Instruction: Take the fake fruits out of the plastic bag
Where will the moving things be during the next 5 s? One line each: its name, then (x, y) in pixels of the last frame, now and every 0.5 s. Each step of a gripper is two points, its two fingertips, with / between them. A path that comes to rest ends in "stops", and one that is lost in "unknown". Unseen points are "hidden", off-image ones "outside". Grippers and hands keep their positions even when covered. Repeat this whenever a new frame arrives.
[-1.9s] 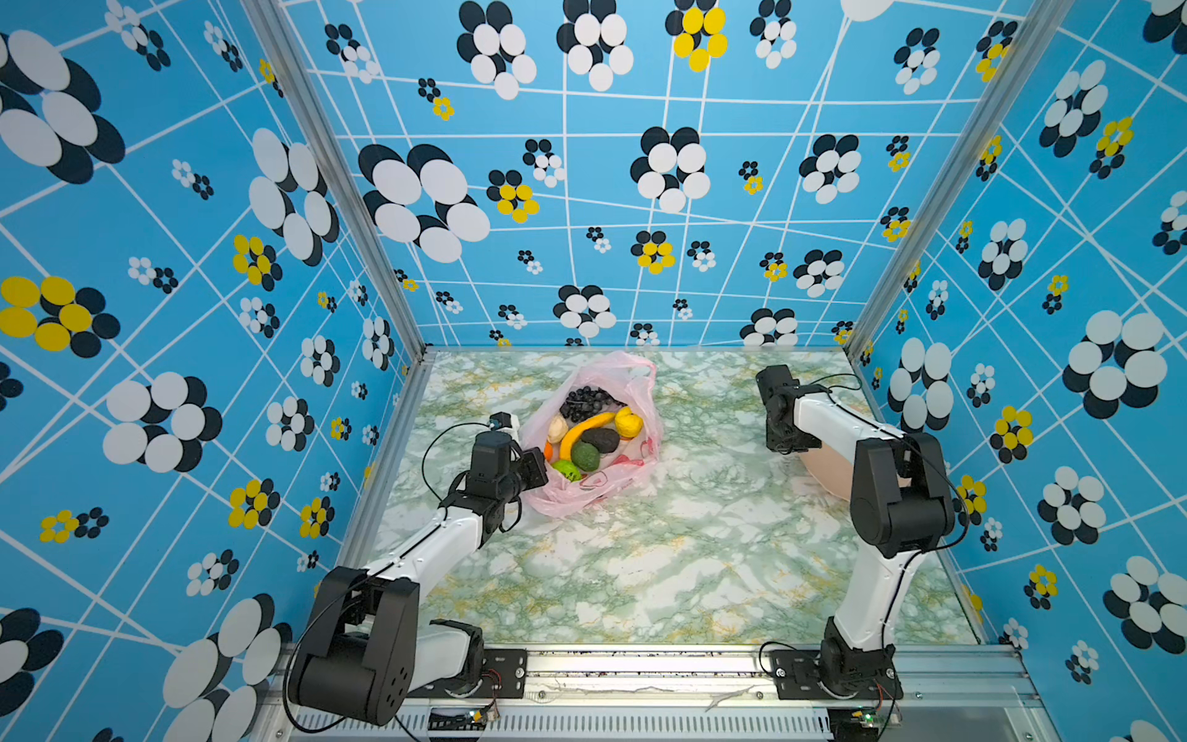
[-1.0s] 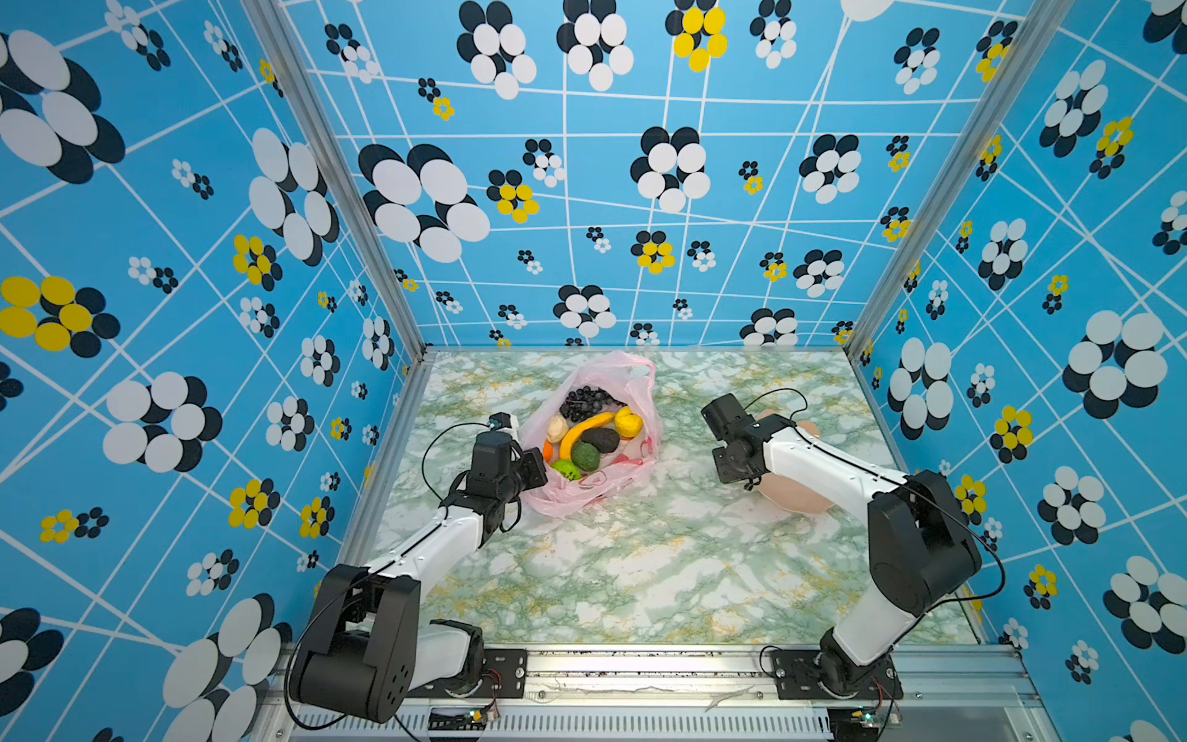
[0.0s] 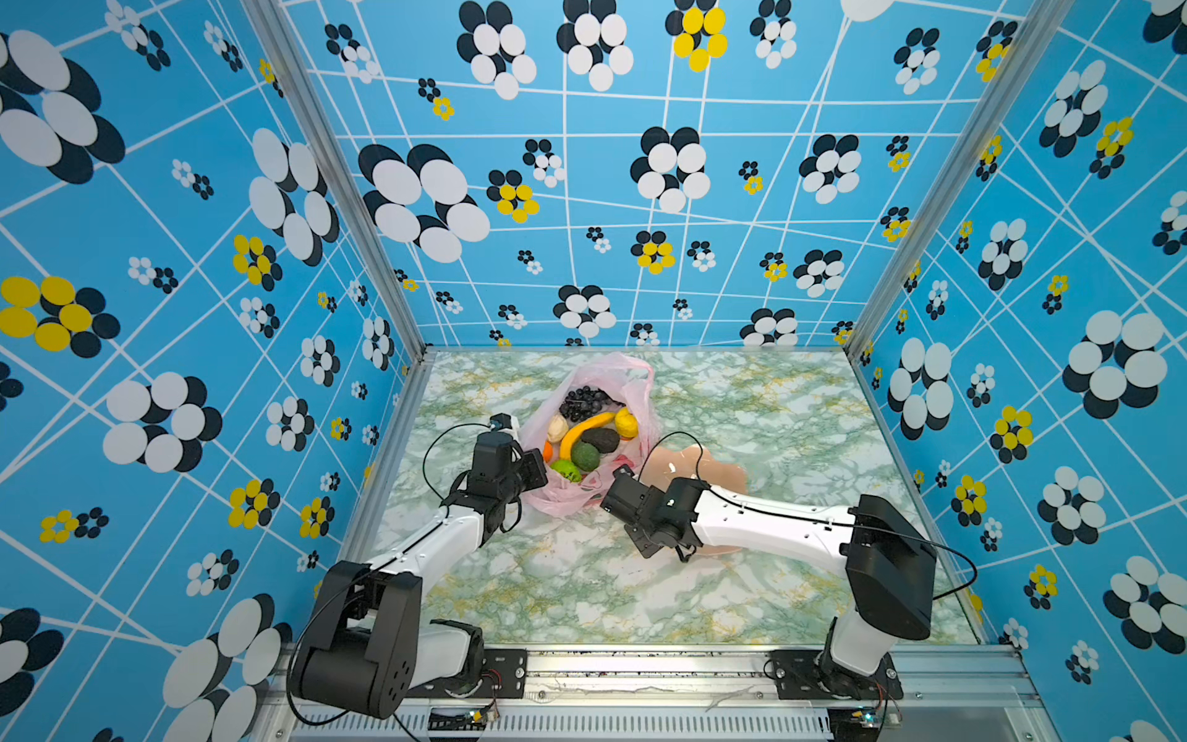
peach scalloped bowl: (692, 501) (690, 506) (688, 505) (684, 506) (668, 520) (657, 531) stops
robot's right gripper: (651, 525)/(652, 525) (644, 516)/(675, 500) (705, 463)/(745, 466) (691, 473)/(725, 474) (665, 498)/(697, 492) (655, 454)/(687, 446) (596, 434)/(620, 428) (589, 413)/(611, 408) (621, 405)/(649, 399) (609, 415)/(642, 407) (610, 422)/(637, 416)

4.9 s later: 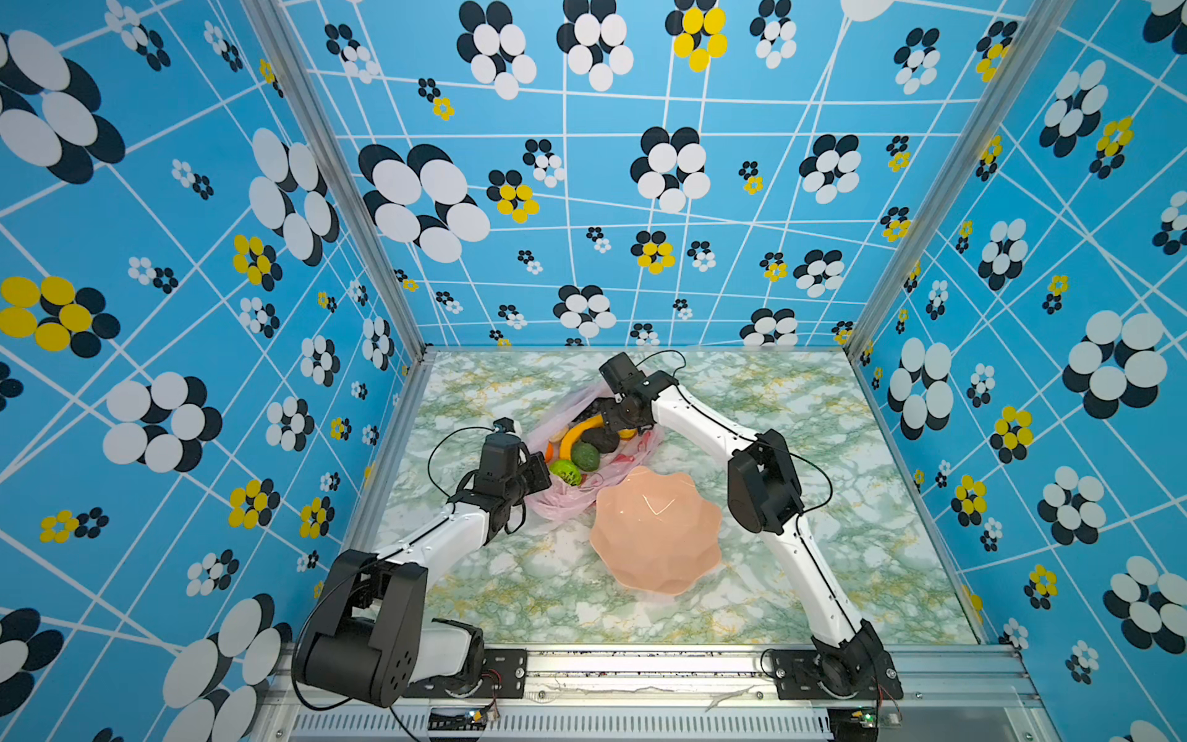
round yellow fruit: (627, 427) (627, 427) hidden hidden hidden hidden hidden (660, 529) stops
robot's right gripper: (609, 422)/(637, 415) (612, 423)/(636, 417) (617, 402)/(641, 398) (647, 449)/(672, 442) (651, 519)/(675, 509) (645, 529)/(668, 518) (642, 525)/(667, 513) (638, 529)/(675, 509) (619, 489)/(657, 470) (593, 442)/(624, 430) (597, 426)/(621, 415)

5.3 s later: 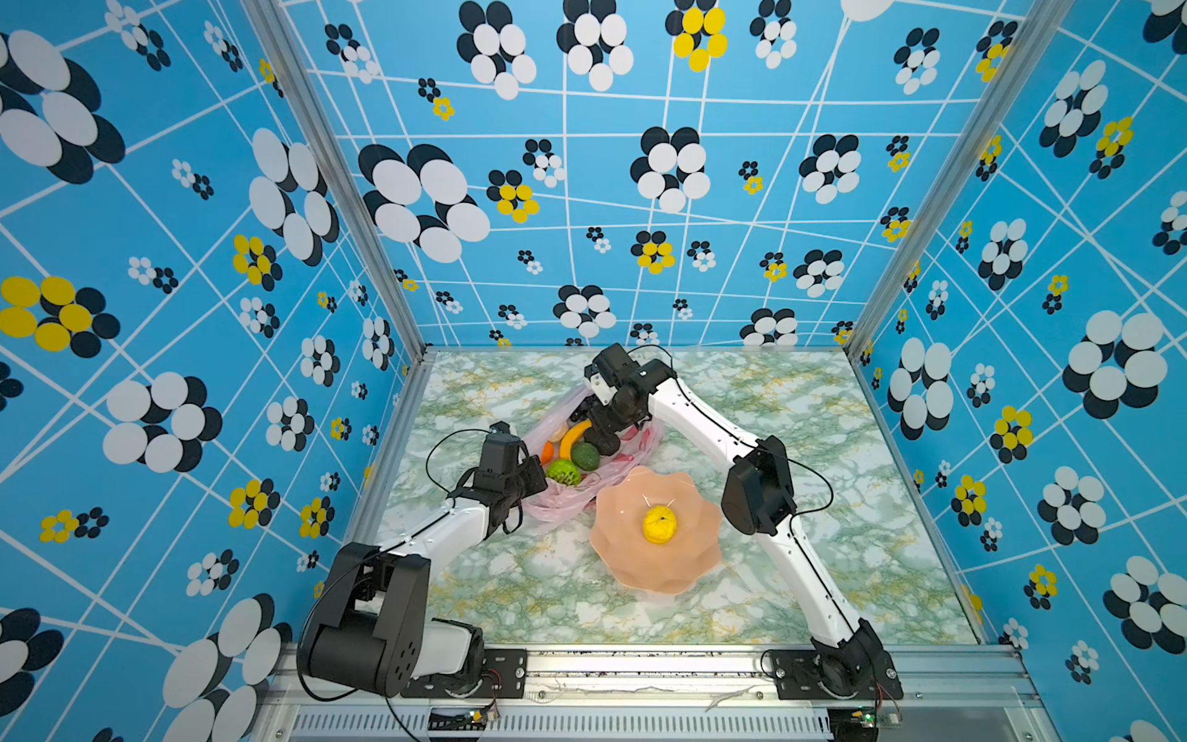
dark avocado: (601, 441) (603, 440) (603, 440) (604, 438) (606, 433) (618, 456) (631, 502) (636, 537) (638, 551) stops
robot's right gripper: (595, 431)/(616, 419) (591, 442)/(610, 430) (593, 448)/(610, 437) (594, 447)/(611, 436) (594, 437)/(612, 424) (608, 460)/(626, 445) (626, 504)/(646, 488) (625, 547)/(645, 530) (627, 557)/(647, 541) stops

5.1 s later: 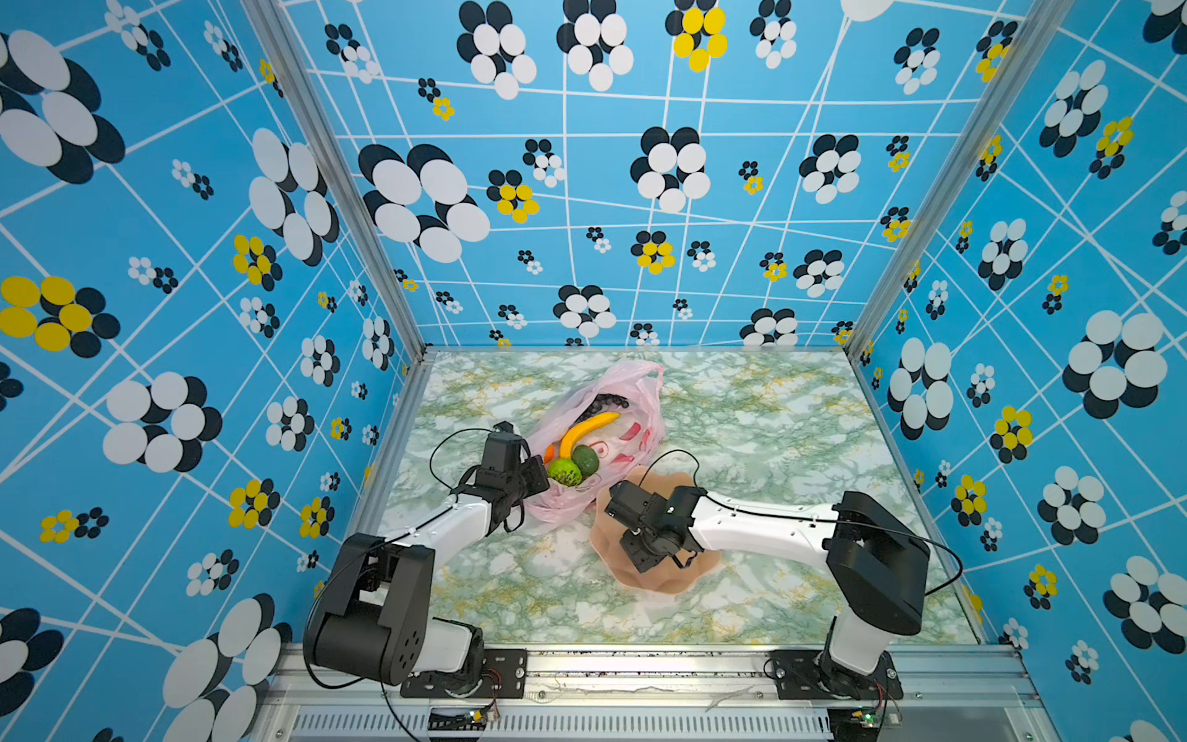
bumpy light green fruit: (564, 473) (564, 473) (564, 473) (564, 472) (564, 471) (564, 471) (564, 471) (565, 471) (567, 470) (571, 466) (586, 451)
robot's right gripper: (633, 554)/(653, 539) (633, 554)/(656, 537) (623, 550)/(649, 531) (618, 538)/(645, 519) (581, 471)/(610, 454) (556, 460)/(585, 448) (552, 470)/(581, 460) (544, 475)/(575, 466) (549, 475)/(576, 465) (555, 470)/(580, 459) (566, 450)/(593, 438)

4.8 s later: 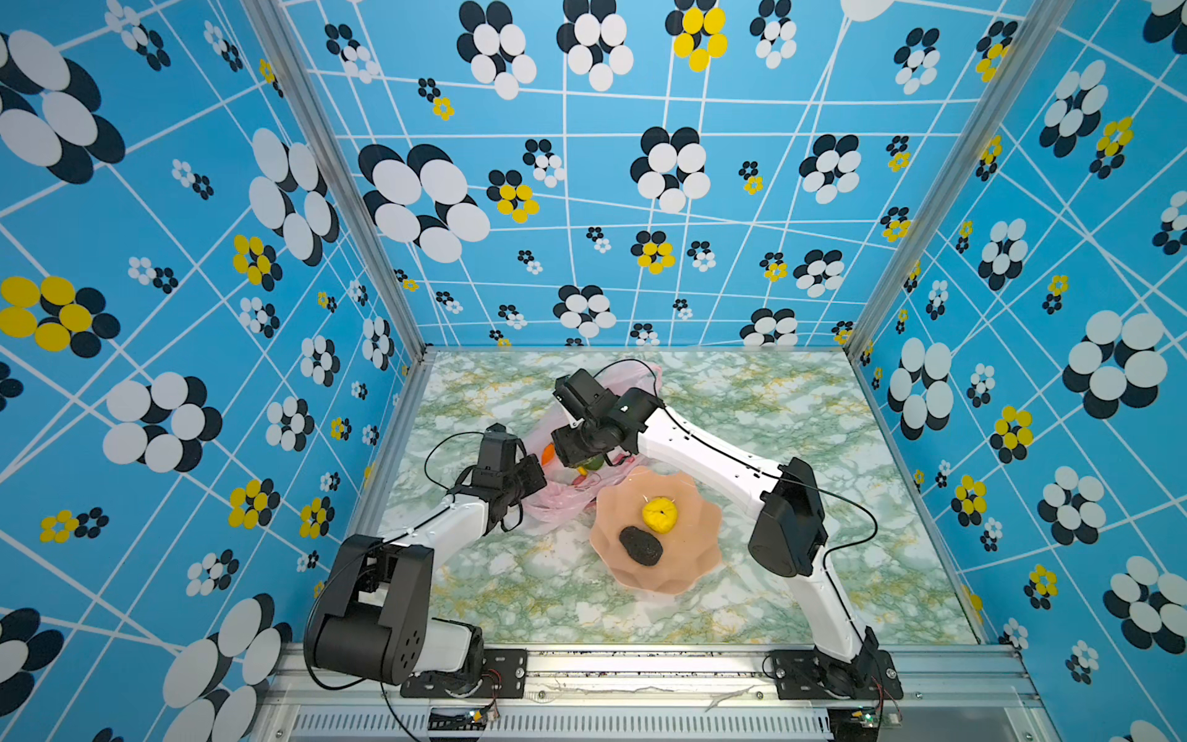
bumpy light green fruit: (586, 451) hidden hidden hidden hidden (684, 547) stops
robot's right gripper: (558, 451)/(584, 439) (589, 465)/(617, 452) (638, 512)/(666, 498) (664, 535)/(693, 522) (668, 544)/(696, 533) (664, 550)/(693, 540) (663, 546)/(692, 536) (662, 544)/(691, 535) (659, 541)/(688, 531) (656, 539)/(696, 525) (652, 506)/(694, 490)

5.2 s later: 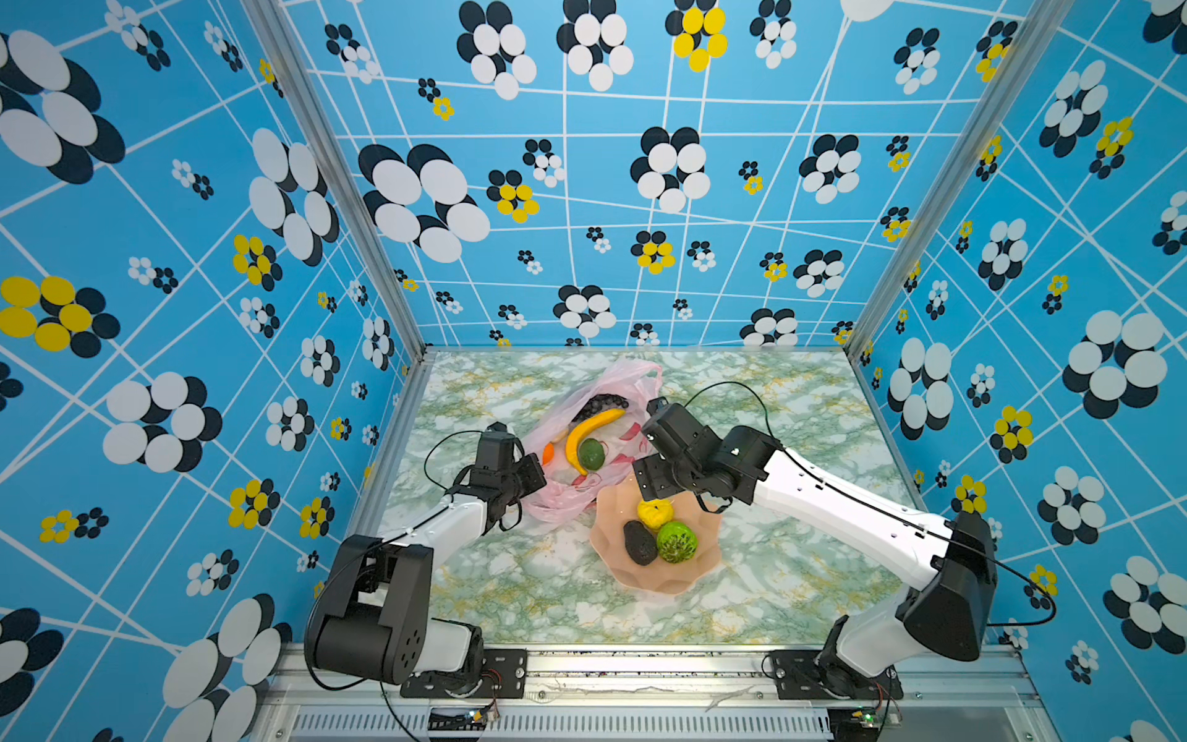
robot's right gripper: (639, 476)/(680, 460) (587, 437)/(621, 425) (561, 442)/(586, 435) (541, 433)/(567, 426) (534, 428)/(566, 421) (537, 428)/(565, 422) (539, 429)/(563, 424) (535, 422)/(558, 415) (549, 455)/(573, 441) (616, 472)/(642, 457) (658, 489)/(684, 474)

